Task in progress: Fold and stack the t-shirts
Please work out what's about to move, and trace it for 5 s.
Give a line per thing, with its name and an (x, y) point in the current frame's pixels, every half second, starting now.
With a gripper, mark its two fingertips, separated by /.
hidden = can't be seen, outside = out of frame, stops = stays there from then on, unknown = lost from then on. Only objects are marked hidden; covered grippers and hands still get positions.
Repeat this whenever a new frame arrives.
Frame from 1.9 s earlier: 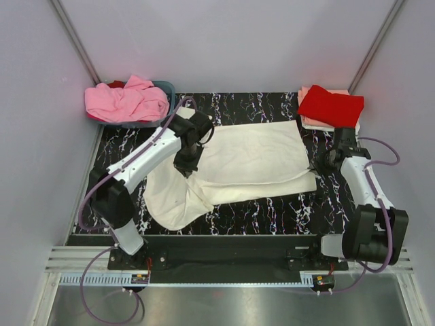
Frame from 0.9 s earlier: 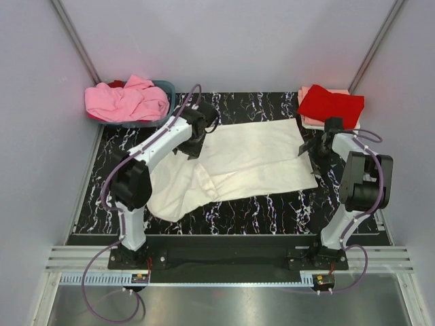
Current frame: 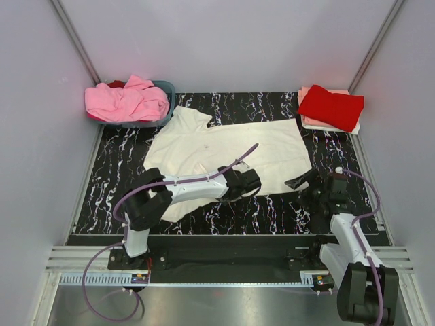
robot's left gripper: (208, 189)/(217, 195) (210, 193)/(219, 200) (209, 197)/(216, 201) (199, 185)/(199, 185) (171, 163)/(171, 163) (159, 152)/(159, 152) (142, 152)/(160, 152) (151, 208)/(168, 198) (154, 214)/(171, 202) (150, 212)/(165, 201) (154, 204)/(154, 204)
robot's right gripper: (286, 182)/(296, 198) (284, 181)/(294, 196) (283, 181)/(293, 196) (282, 179)/(292, 194) (281, 177)/(290, 192) (281, 177)/(289, 191) (283, 177)/(293, 193) (297, 182)/(309, 199) (309, 179)/(314, 190) (310, 182)/(310, 182) (316, 185)/(316, 185)

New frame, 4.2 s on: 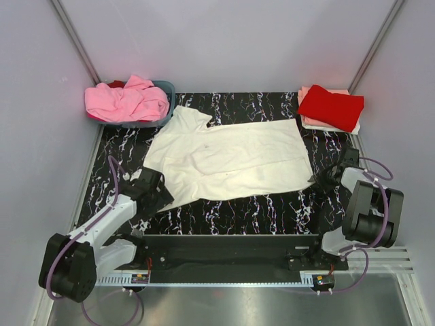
cream t-shirt: (224, 160) (227, 161) (231, 163) (231, 171) stops
robot's left gripper: (153, 214)/(170, 202) (149, 210)/(160, 202) (153, 201)/(153, 201) (147, 202)/(149, 200) (143, 155)/(162, 145) (180, 110)/(197, 108) (181, 123)/(198, 121) (189, 122)/(198, 120) (194, 121)/(196, 121) (190, 130)/(190, 130) (189, 130)/(189, 130)
robot's right gripper: (310, 181)/(312, 185) (314, 185)/(314, 185) (319, 188)/(319, 188) (321, 195)/(321, 195) (313, 167)/(321, 188) (270, 183)/(284, 194) (269, 178)/(283, 189) (268, 177)/(282, 188) (268, 177)/(282, 188) (284, 136)/(301, 150) (308, 143)/(319, 152)

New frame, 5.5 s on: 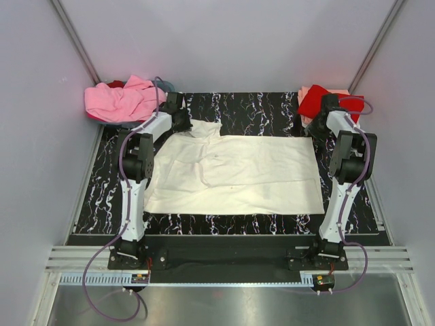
cream t-shirt: (231, 173) (231, 173) (232, 173) (234, 177) (234, 183) (234, 187) (234, 189) (232, 188) (227, 186) stops
robot's left gripper: (189, 130)/(189, 130) (189, 130)/(189, 130) (180, 122)/(180, 122) (175, 138)/(175, 138) (166, 156)/(166, 156) (164, 168)/(164, 168) (151, 195)/(167, 193) (164, 193)/(177, 192) (188, 149)/(199, 148) (218, 101)/(240, 100) (171, 144)/(195, 142)
robot's right gripper: (307, 136)/(315, 142) (308, 138)/(308, 138) (311, 133)/(311, 133) (313, 144)/(313, 144) (320, 155)/(320, 155) (321, 165)/(321, 165) (317, 168)/(332, 184) (292, 169)/(301, 176) (252, 205)/(263, 209) (231, 169)/(251, 174) (240, 134)/(256, 139)

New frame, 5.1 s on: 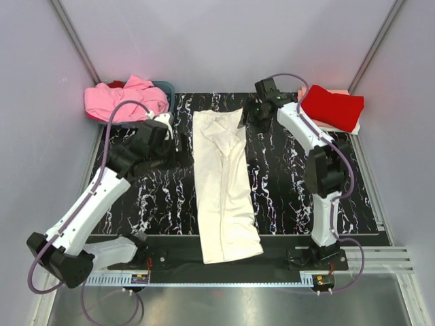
cream t-shirt: (226, 186) (225, 186) (225, 183) (231, 170) (232, 164) (232, 163) (232, 163) (232, 163) (232, 163) (232, 162) (232, 153)
robot's left gripper: (168, 161)/(192, 160) (155, 188)/(178, 188) (151, 187)/(175, 187) (153, 188)/(176, 187) (154, 188)/(177, 187) (181, 207)/(201, 205) (196, 222)/(213, 218) (196, 227)/(212, 221) (208, 228)/(215, 225) (210, 225)/(210, 225) (207, 199)/(207, 199)
robot's right gripper: (239, 127)/(254, 132) (240, 131)/(250, 135) (237, 130)/(237, 130) (250, 117)/(250, 117) (245, 109)/(258, 118) (264, 165)/(275, 173) (259, 218)/(266, 222) (260, 224)/(260, 224) (260, 223)/(260, 223) (261, 221)/(261, 221) (256, 190)/(256, 190)

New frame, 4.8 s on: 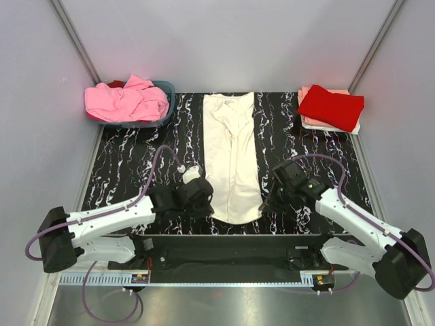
cream t-shirt: (232, 158) (231, 144) (231, 138) (231, 137) (231, 136) (231, 136) (231, 136) (231, 136) (231, 138) (232, 148) (234, 168)
robot's left gripper: (212, 211)/(212, 211) (204, 171)/(204, 171) (207, 149)/(207, 149) (208, 144)/(208, 144) (196, 131)/(208, 126) (194, 154)/(206, 148) (198, 181)/(209, 176) (203, 182)/(212, 177) (209, 178)/(214, 175) (215, 180)/(215, 180) (217, 211)/(217, 211)
robot's right gripper: (260, 209)/(260, 209) (257, 163)/(257, 163) (256, 142)/(256, 142) (255, 141)/(255, 141) (251, 107)/(264, 116) (259, 154)/(270, 163) (253, 171)/(261, 178) (255, 172)/(258, 175) (255, 172)/(258, 174) (257, 176)/(257, 176) (263, 205)/(263, 205)

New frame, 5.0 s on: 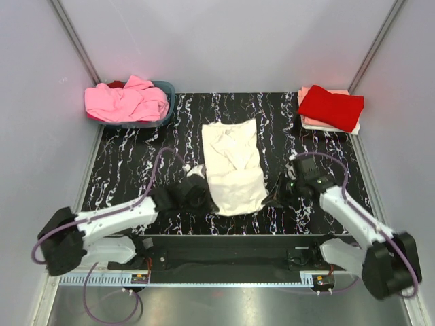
cream t-shirt: (234, 168) (234, 167) (235, 166) (236, 162) (237, 160) stops
robot's left gripper: (218, 209)/(218, 209) (208, 202)/(208, 202) (206, 183)/(206, 183) (210, 141)/(217, 139) (193, 147)/(204, 141) (206, 142)/(215, 139) (211, 145)/(219, 142) (212, 148)/(220, 145) (217, 147)/(223, 145) (222, 145)/(222, 145) (219, 137)/(219, 137)
robot's right gripper: (263, 203)/(263, 203) (265, 201)/(265, 201) (263, 187)/(263, 187) (263, 141)/(270, 148) (254, 135)/(270, 145) (260, 144)/(275, 153) (262, 152)/(270, 157) (265, 151)/(265, 152) (265, 151)/(265, 152) (265, 150)/(266, 151) (268, 140)/(268, 140)

